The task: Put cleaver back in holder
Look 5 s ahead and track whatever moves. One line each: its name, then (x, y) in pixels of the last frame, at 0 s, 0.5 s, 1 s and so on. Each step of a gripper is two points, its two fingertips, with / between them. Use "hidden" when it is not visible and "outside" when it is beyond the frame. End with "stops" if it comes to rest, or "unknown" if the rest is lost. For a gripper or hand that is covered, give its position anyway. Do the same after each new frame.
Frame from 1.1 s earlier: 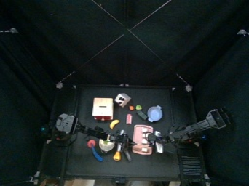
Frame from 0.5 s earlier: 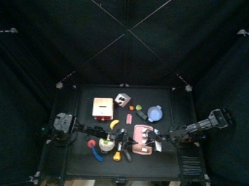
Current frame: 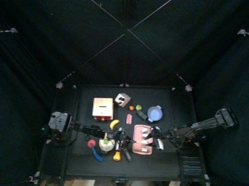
toy cleaver: (139, 143) (133, 136) (127, 129) (123, 119) (120, 111) (118, 107) (113, 102) (110, 100) (110, 99) (112, 99) (113, 98)
robot's left gripper: (132, 139)/(132, 143) (124, 132)/(124, 136) (117, 126)/(117, 129) (113, 114)/(114, 118) (110, 108)/(111, 111) (109, 106)/(110, 109) (105, 102)/(107, 105) (103, 100)/(106, 102) (107, 98)/(109, 101) (108, 99)/(110, 101) (109, 99)/(111, 101)
robot's right gripper: (147, 145)/(146, 137) (145, 137)/(145, 129) (145, 135)/(146, 127) (144, 136)/(145, 129) (144, 136)/(145, 129) (144, 136)/(145, 129) (143, 136)/(144, 129) (143, 135)/(144, 128) stops

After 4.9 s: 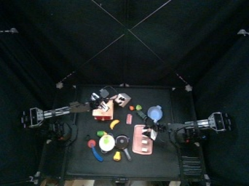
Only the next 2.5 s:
toy cleaver: (112, 98) (114, 99) (114, 99) (116, 100) (118, 101) (121, 101)
robot's left gripper: (108, 99)/(111, 102) (109, 99)/(112, 102) (110, 99)/(112, 102) (111, 101)/(113, 103) (112, 101)/(114, 104) (115, 98)/(119, 103)

